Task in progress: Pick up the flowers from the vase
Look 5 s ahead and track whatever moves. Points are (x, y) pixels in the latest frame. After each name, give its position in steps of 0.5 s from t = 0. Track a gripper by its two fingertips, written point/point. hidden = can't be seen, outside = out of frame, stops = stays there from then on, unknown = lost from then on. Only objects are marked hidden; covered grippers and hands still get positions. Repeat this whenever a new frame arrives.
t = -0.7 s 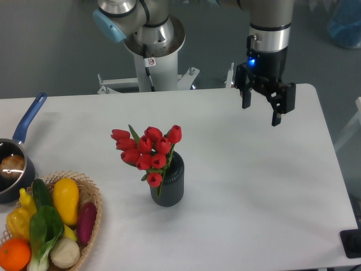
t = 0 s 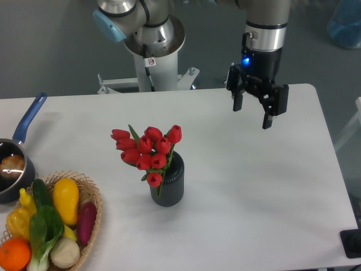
gripper: (264, 127)/(237, 111) (263, 134)/(236, 117) (258, 136)/(231, 119) (239, 145)/(213, 126) (211, 154)/(185, 133) (196, 156)/(169, 134) (182, 159)/(156, 136) (177, 167)/(153, 143) (175, 168)/(152, 143) (174, 169)/(152, 145) (171, 169)/(152, 148)

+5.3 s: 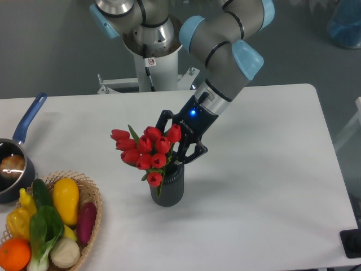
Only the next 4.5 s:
red tulip bouquet: (151, 156) (149, 155) (150, 157) (155, 153) (161, 149) (168, 145) (176, 133) (189, 122) (207, 109) (231, 96)
gripper: (169, 168)/(154, 152) (165, 166)/(156, 155) (166, 165)/(156, 155) (165, 165)/(156, 156) (170, 161)/(161, 152) (180, 155)/(170, 147) (183, 146)/(172, 137) (195, 137)/(182, 128) (207, 125)/(193, 115) (230, 111)/(216, 102)

